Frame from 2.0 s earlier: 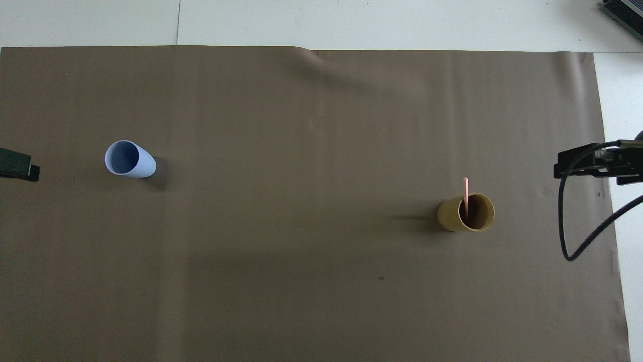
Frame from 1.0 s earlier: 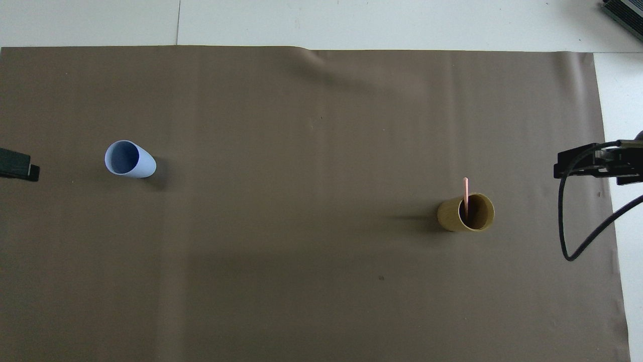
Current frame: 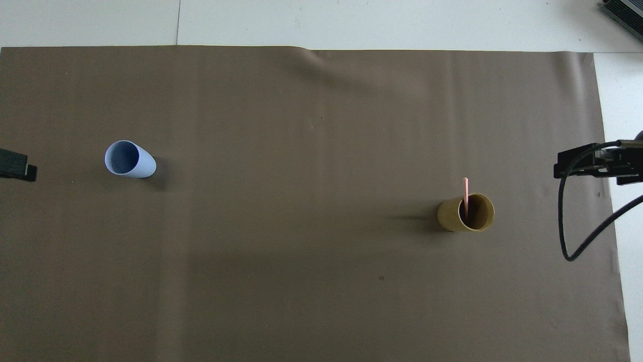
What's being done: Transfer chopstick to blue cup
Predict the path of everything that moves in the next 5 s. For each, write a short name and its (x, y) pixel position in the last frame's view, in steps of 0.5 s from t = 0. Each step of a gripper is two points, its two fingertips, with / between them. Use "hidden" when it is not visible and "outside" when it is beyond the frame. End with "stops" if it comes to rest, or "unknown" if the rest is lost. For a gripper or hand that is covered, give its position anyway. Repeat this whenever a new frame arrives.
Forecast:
robot's left gripper: (18, 171)/outside (17, 171)/outside (20, 171)/outside (18, 171)/outside (18, 171)/outside (19, 171)/outside (23, 172)/outside (58, 155)/(1, 156) (86, 142)/(39, 141) (118, 139)/(79, 139) (127, 147)/(93, 146)
robot's right gripper: (618, 177)/(559, 171) (618, 177)/(559, 171) (618, 177)/(559, 171) (618, 177)/(559, 171) (618, 177)/(559, 171) (618, 177)/(559, 171) (618, 177)/(559, 171) (613, 179)/(554, 174) (585, 170)/(532, 172) (545, 161)/(503, 178) (505, 180)/(474, 209)

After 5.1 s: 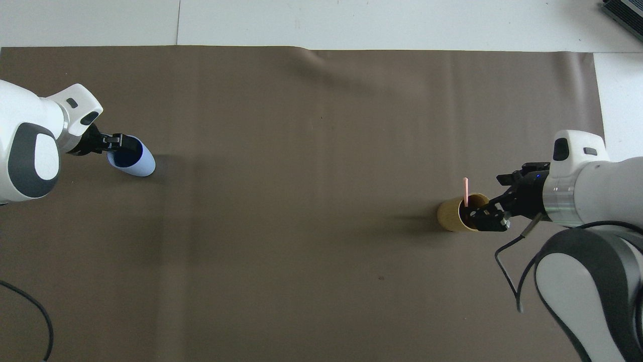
blue cup: (132, 156) (132, 156) (133, 156) (175, 155) (257, 170) (308, 191) (336, 208) (335, 211) stops
pink chopstick: (466, 200) (466, 200) (466, 200) (466, 200) (468, 199) (479, 199) (495, 201) (527, 204) (437, 182) (378, 176) (345, 184)
robot's left gripper: (127, 148)/(93, 147) (123, 151)/(102, 151) (114, 153)/(113, 153) (165, 150)/(163, 150) (251, 169)/(249, 169) (312, 200)/(310, 201) (325, 200)/(305, 202) (297, 189)/(255, 191) (202, 163)/(155, 160) (106, 146)/(51, 139) (87, 162)/(28, 154)
robot's right gripper: (493, 181)/(463, 210) (487, 176)/(459, 205) (482, 169)/(456, 198) (468, 179)/(462, 186) (466, 179)/(464, 182) (478, 176)/(475, 179) (527, 178)/(524, 181) (519, 171)/(515, 174) (422, 148)/(418, 150) (349, 150)/(344, 151) (343, 148)/(338, 150)

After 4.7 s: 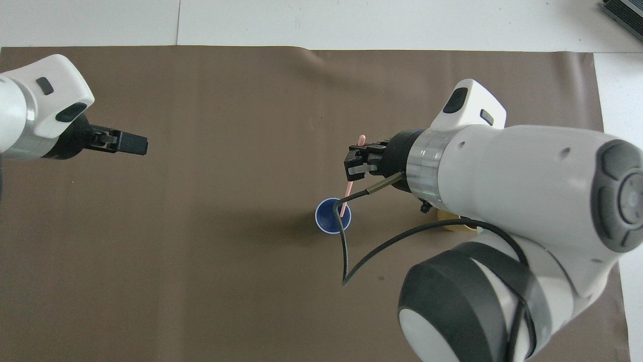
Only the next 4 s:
pink chopstick: (353, 176) (340, 189) (327, 202) (315, 211) stops
robot's left gripper: (88, 156)/(29, 148) (87, 163)/(28, 155) (83, 167)/(22, 159) stops
robot's right gripper: (346, 146)/(342, 148) (333, 156)/(329, 157) (338, 165)/(326, 169) (361, 155)/(320, 169) (449, 137)/(397, 142) (562, 142)/(501, 139) outside/(593, 163) (634, 194)/(572, 181) (629, 189)/(569, 178)

